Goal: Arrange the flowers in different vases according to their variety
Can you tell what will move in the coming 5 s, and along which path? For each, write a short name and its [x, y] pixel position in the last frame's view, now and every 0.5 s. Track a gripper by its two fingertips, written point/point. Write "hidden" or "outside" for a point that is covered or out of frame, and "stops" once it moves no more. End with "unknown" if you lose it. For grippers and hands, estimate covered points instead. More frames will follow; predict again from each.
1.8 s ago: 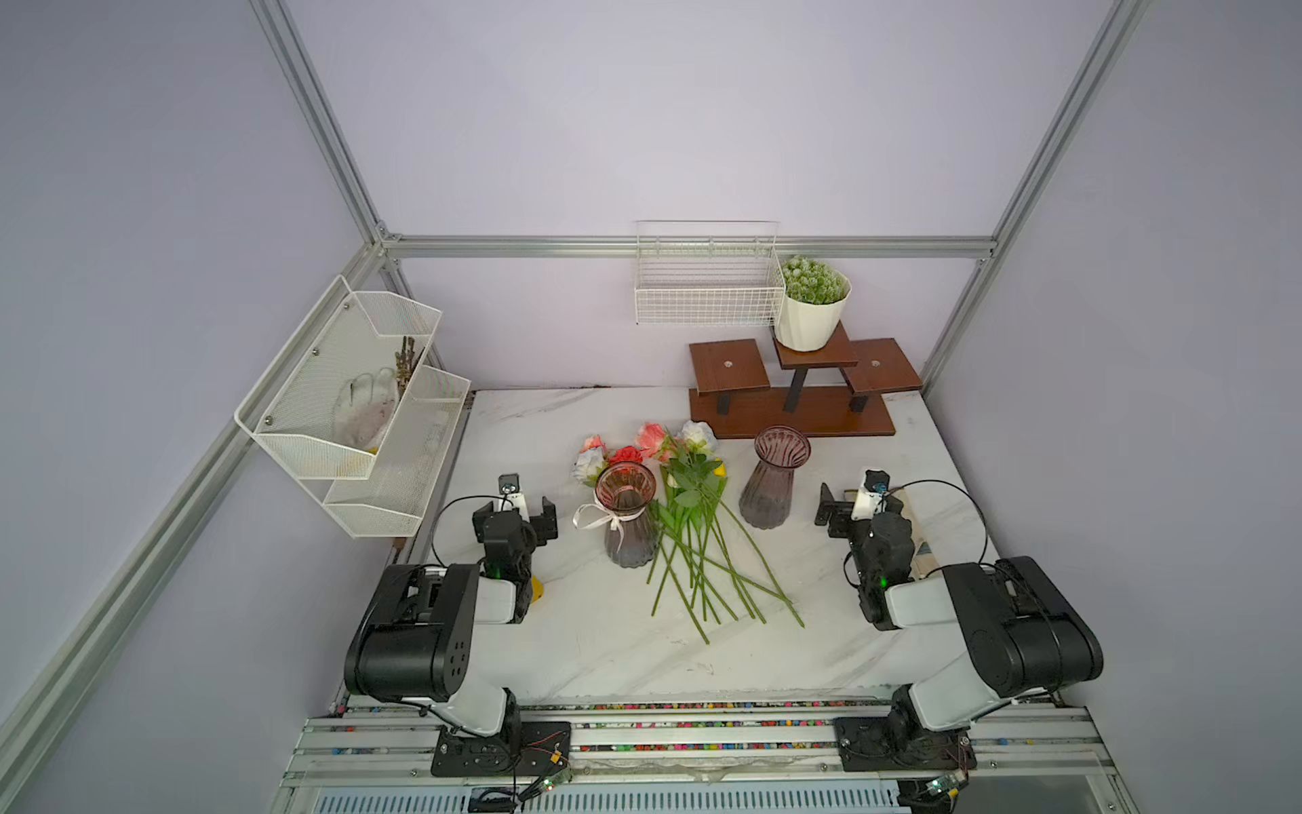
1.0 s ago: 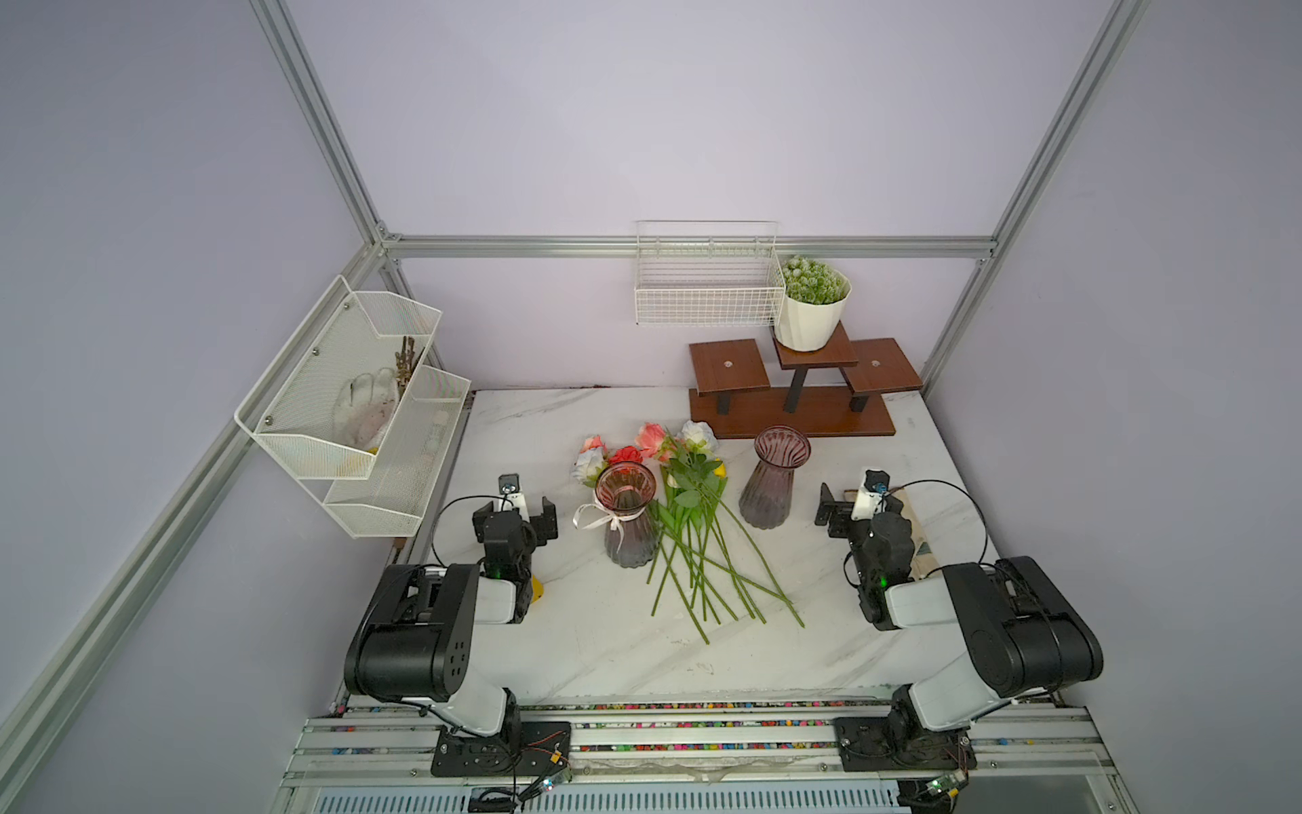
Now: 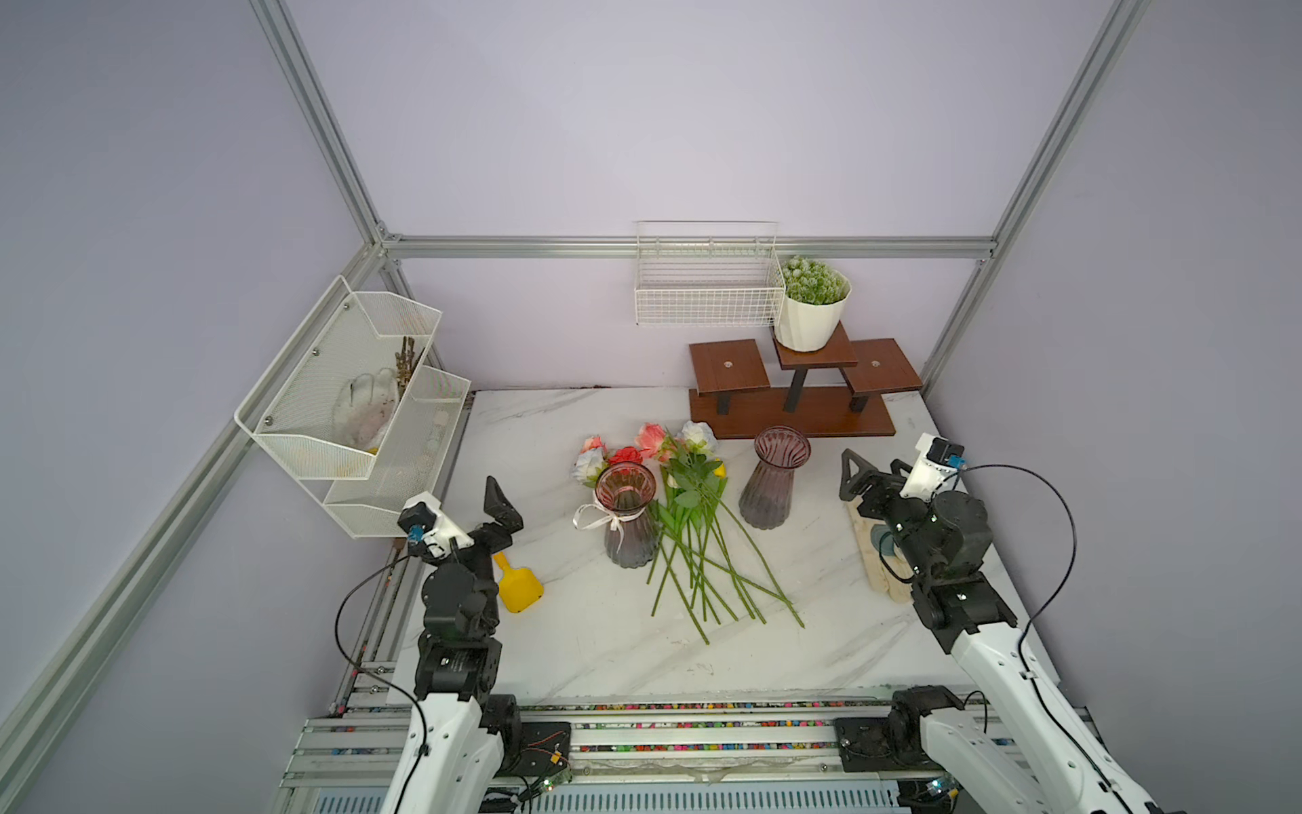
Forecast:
purple glass vase with ribbon: [629, 515] [629, 515] [629, 515] [617, 514] [602, 512] [590, 511] stops
pale blue rose: [633, 517] [633, 517] [633, 517] [634, 517] [636, 517] [638, 515] [646, 503] stops
robot's left gripper: [438, 503]/[493, 478] [498, 525]/[544, 508] [496, 540]/[537, 513] stops
robot's right gripper: [844, 452]/[891, 461] [757, 516]/[784, 512] [697, 569]/[722, 555] [652, 534]/[675, 526] [603, 549]/[624, 539] [656, 546]/[679, 532] [684, 555]/[695, 546] [687, 541]/[690, 538] [689, 538]/[705, 529] [669, 539]/[682, 531] [661, 539]/[671, 533]

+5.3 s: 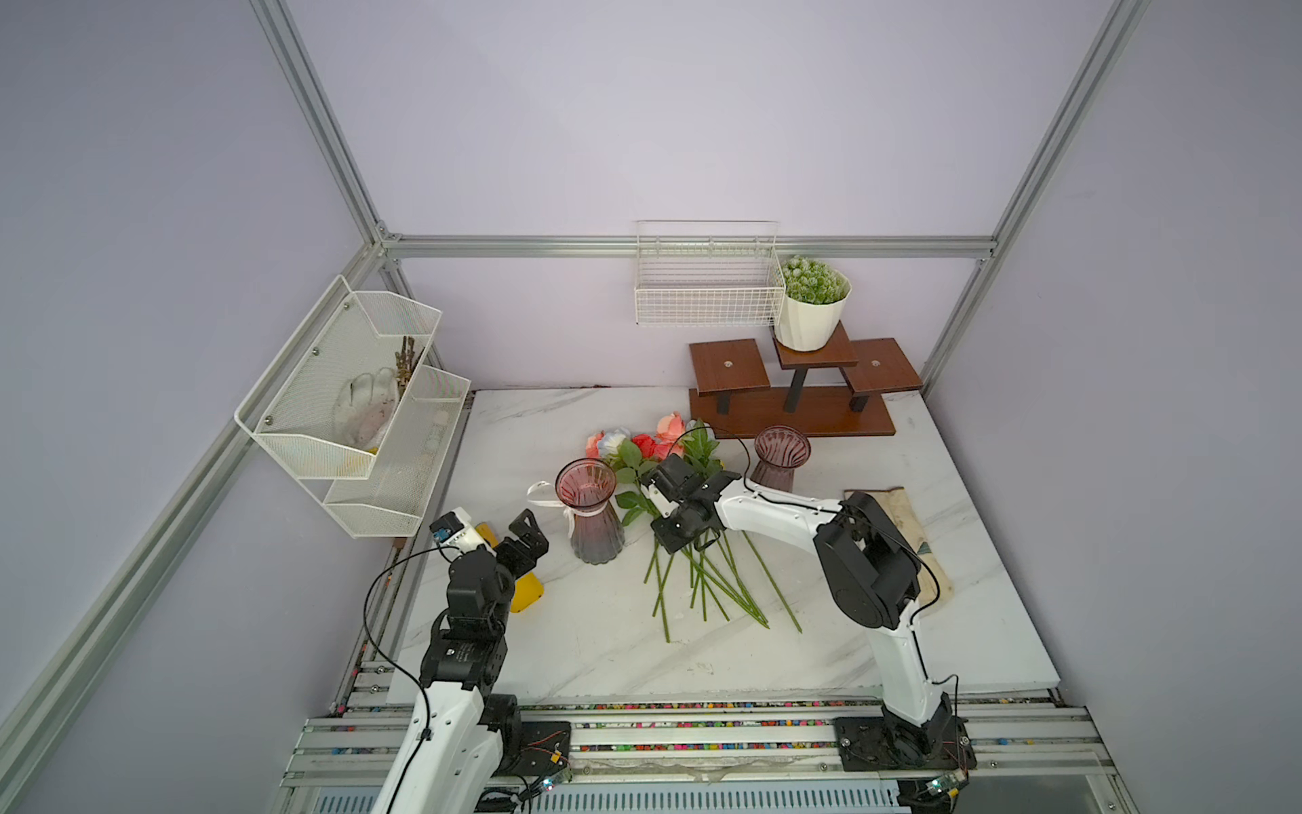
pale blue rose: [651, 501] [673, 411] [818, 264] [842, 270] [806, 352] stops
coral pink rose: [696, 509] [696, 509] [696, 509] [696, 509] [696, 509] [696, 509] [696, 509] [696, 509] [696, 509] [690, 480] [682, 444]
robot's left gripper: [488, 541]/[529, 512] [491, 545]/[532, 517] [499, 540]/[539, 515] [512, 533]/[550, 513] [535, 535]/[575, 520] [515, 528]/[559, 514] stops
robot's right gripper: [665, 537]/[668, 535] [681, 470]/[684, 469] [788, 333]/[793, 332] [782, 331]/[787, 331] [775, 393]/[804, 392] [745, 483]/[770, 476] [702, 550]/[718, 544] [700, 527]/[713, 523] [699, 528]/[713, 523] [702, 526]/[705, 524] [691, 480]/[694, 478]

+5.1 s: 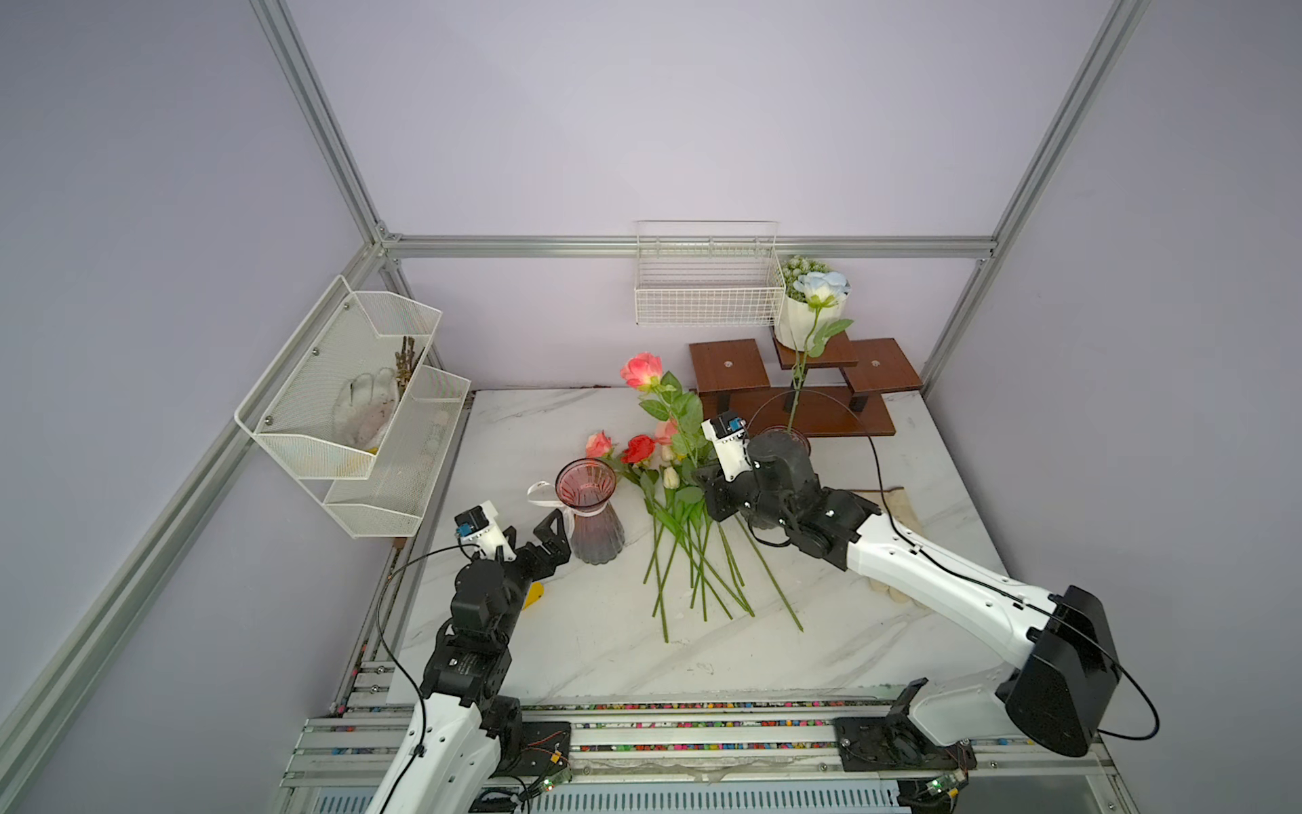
coral pink rose: [681, 440] [776, 322] [821, 308] [770, 393] stops
large peach pink rose: [694, 499] [694, 499] [694, 499] [694, 499] [694, 499] [694, 499] [694, 499] [694, 499] [694, 499] [695, 495] [699, 459]
bluish white rose: [722, 503] [722, 503] [722, 503] [722, 503] [722, 503] [722, 503] [722, 503] [722, 503] [722, 503] [723, 499] [725, 466]
robot's left gripper: [515, 529]/[560, 513] [515, 528]/[559, 512] [517, 528]/[561, 512] [543, 528]/[587, 518] [556, 516]/[600, 512] [598, 511]/[637, 511] [628, 526]/[668, 526] [690, 516]/[736, 523] [703, 520]/[731, 519] [718, 514]/[726, 513] [711, 480]/[713, 480]
robot's right gripper: [693, 473]/[696, 471] [793, 357]/[797, 357] [798, 342]/[802, 342] [791, 398]/[827, 398] [800, 467]/[840, 466] [773, 520]/[810, 516] [773, 519]/[811, 516] [781, 514]/[819, 514] stops

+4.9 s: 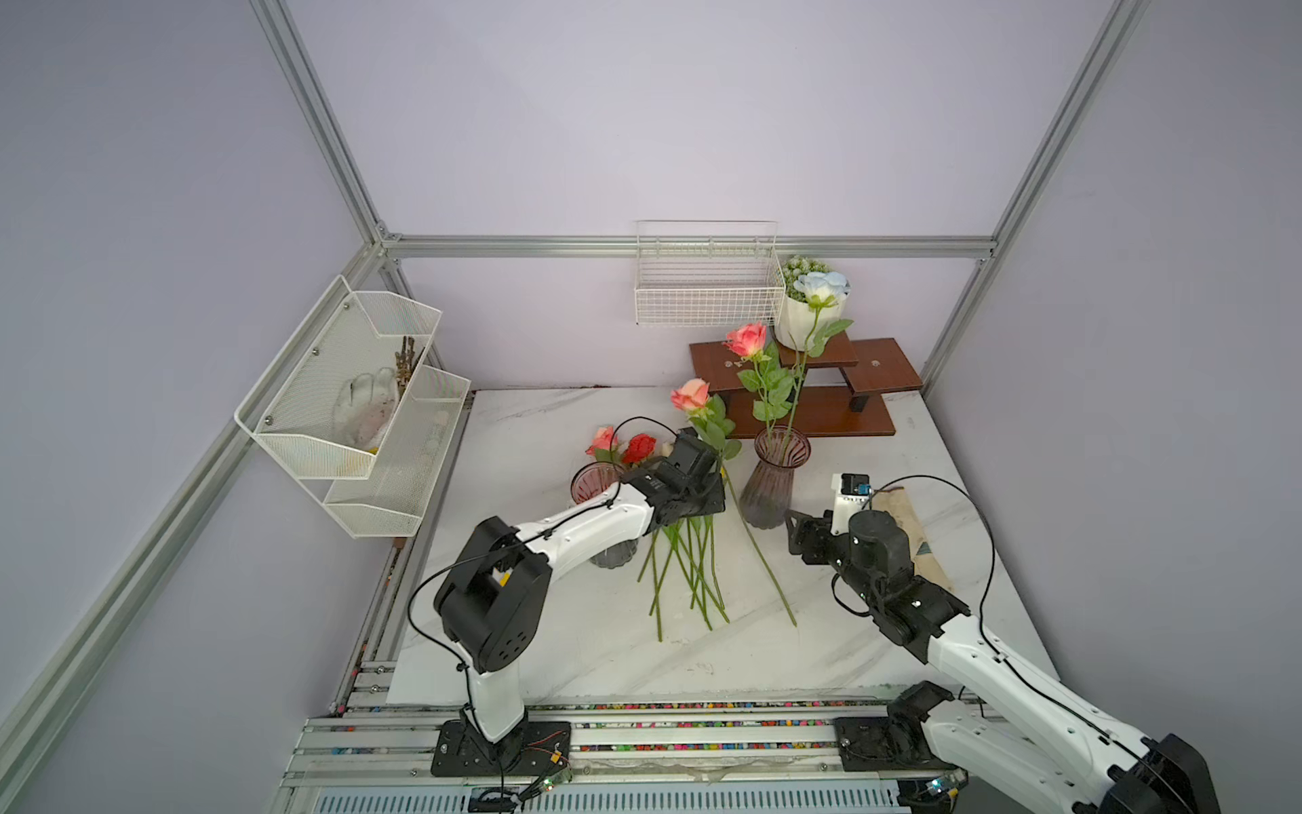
large peach pink rose: [702, 468] [681, 403] [680, 397] [691, 401] [758, 361] [863, 263] [829, 295] [787, 344] [781, 354] stops
bluish white rose: [728, 478] [699, 389] [663, 363] [663, 380] [636, 372] [612, 392] [625, 377] [671, 328] [750, 291] [794, 322] [808, 406]
robot's left gripper: [712, 495]/[714, 494] [682, 425]/[684, 425] [671, 425]/[673, 426] [671, 443]/[673, 444] [641, 438]/[643, 438] [623, 464]/[625, 464] [635, 451]/[637, 451] [683, 399]/[685, 399] [757, 351]/[759, 351] [788, 364]/[791, 365] [748, 407]/[802, 427]
robot's right gripper: [787, 512]/[826, 513] [776, 521]/[813, 520] [736, 511]/[765, 499] [665, 459]/[687, 446] [694, 424]/[696, 422] [762, 352]/[766, 351] [780, 351]/[783, 350] [763, 418]/[799, 414] [805, 474]/[859, 477] [804, 498]/[856, 502] [799, 507]/[850, 509]

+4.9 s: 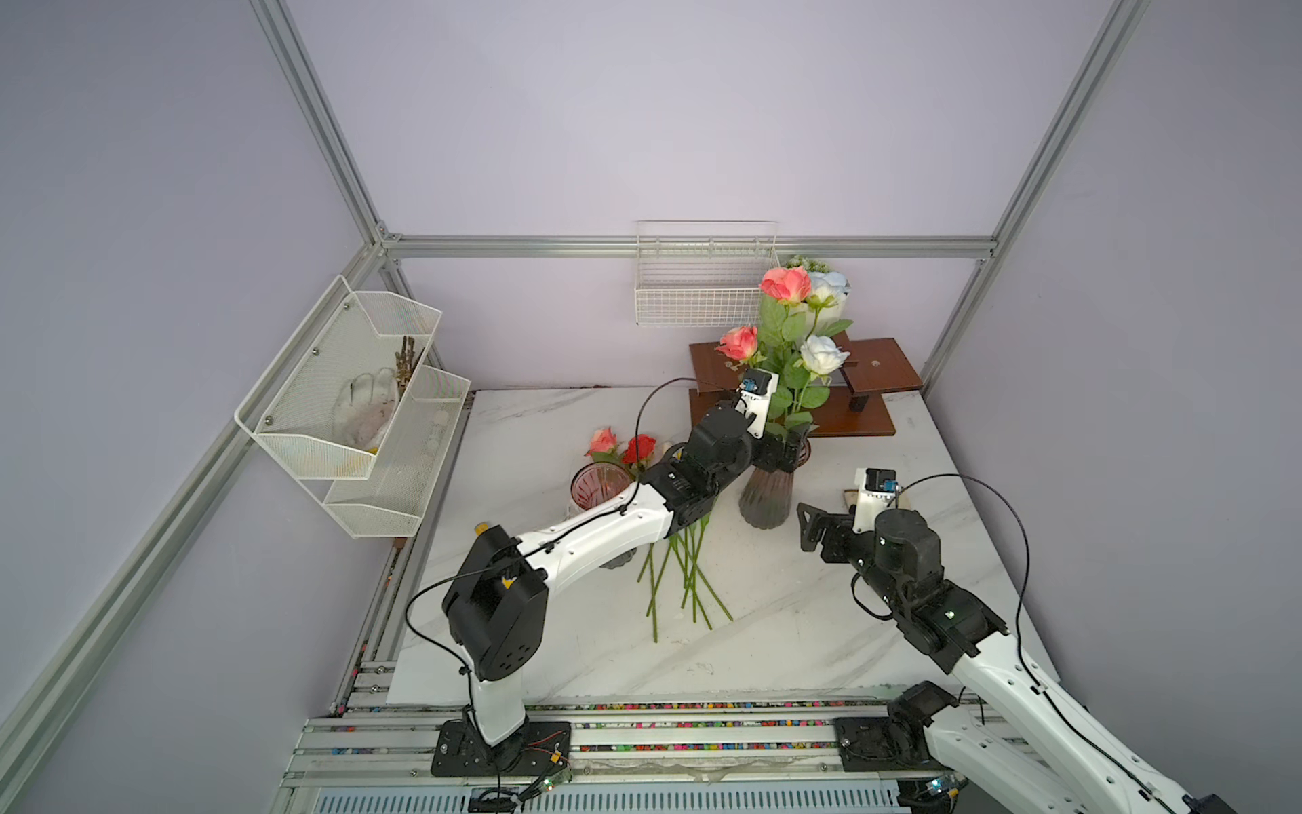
bluish white rose: [802, 403] [834, 419] stops
small pink rose: [647, 497] [647, 497] [647, 497] [647, 497] [655, 494] [679, 488] [677, 503] stops
robot's left gripper: [756, 402]/[808, 423] [682, 436]/[739, 452] [671, 523]/[713, 529] [674, 543]/[700, 544] [692, 540]/[695, 540] [695, 512]/[697, 512] [676, 482]/[677, 482] [667, 517]/[689, 519] [664, 529]/[679, 531] [664, 533]/[672, 534] [663, 511]/[665, 512]
robot's right gripper: [800, 505]/[851, 508] [795, 512]/[845, 514] [786, 512]/[832, 519] [786, 510]/[831, 518] [786, 510]/[831, 518] [786, 510]/[830, 518] [779, 511]/[822, 516] [764, 522]/[805, 522] stops

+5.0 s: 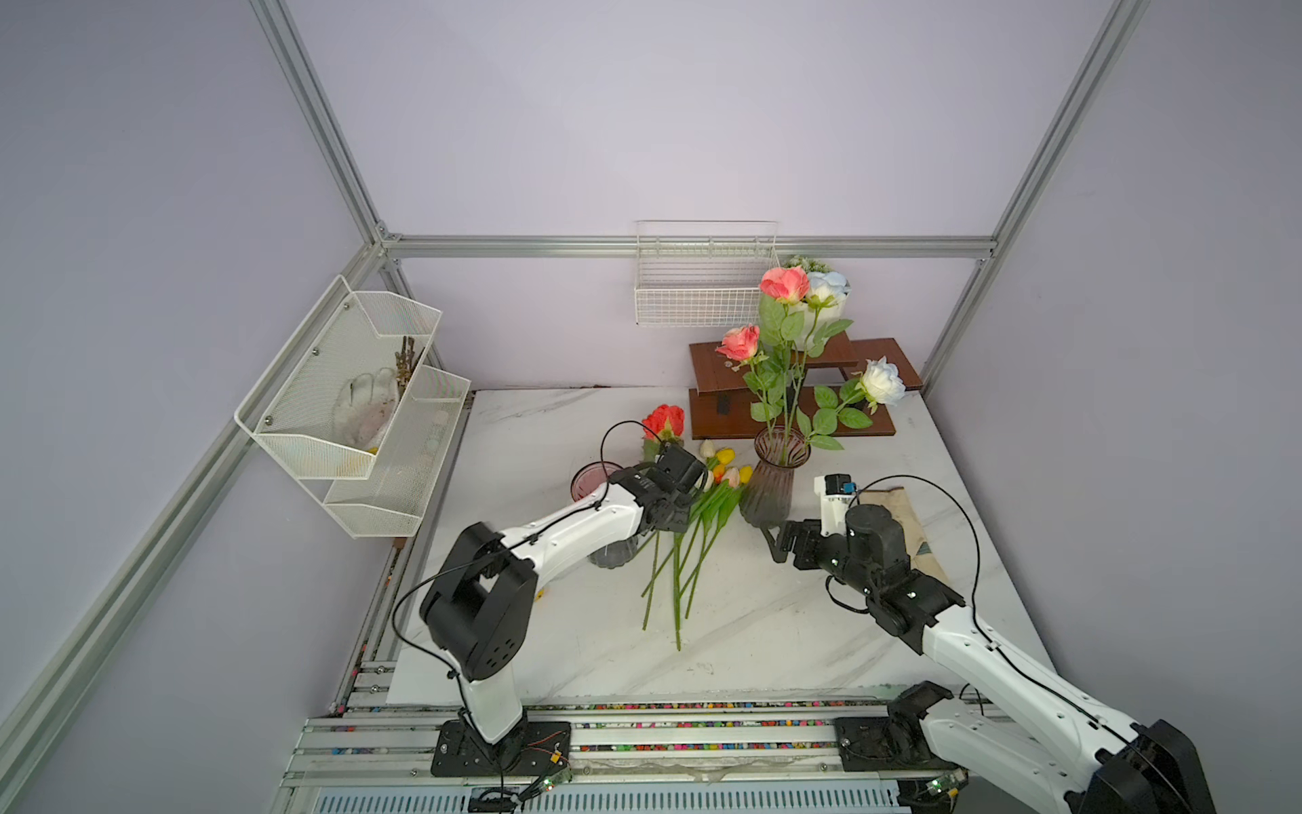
red rose: [659, 488] [645, 395] [637, 408] [629, 421] [621, 433] [641, 435] stops
robot's left gripper: [663, 511]/[665, 511] [649, 449]/[652, 450] [618, 371]/[621, 372] [618, 383]/[621, 383] [600, 425]/[641, 431] [608, 455]/[652, 461] [608, 474]/[633, 477] [625, 473]/[631, 474] [619, 454]/[621, 454] [612, 463]/[640, 470] [621, 452]/[638, 457]
robot's right gripper: [762, 523]/[804, 523] [743, 535]/[777, 531] [740, 538]/[772, 533] [739, 539]/[771, 532] [740, 537]/[773, 531] [741, 536]/[775, 530] [741, 536]/[775, 530] [742, 536]/[775, 530] [741, 536]/[774, 530] [720, 519]/[747, 511] [721, 526]/[749, 520]

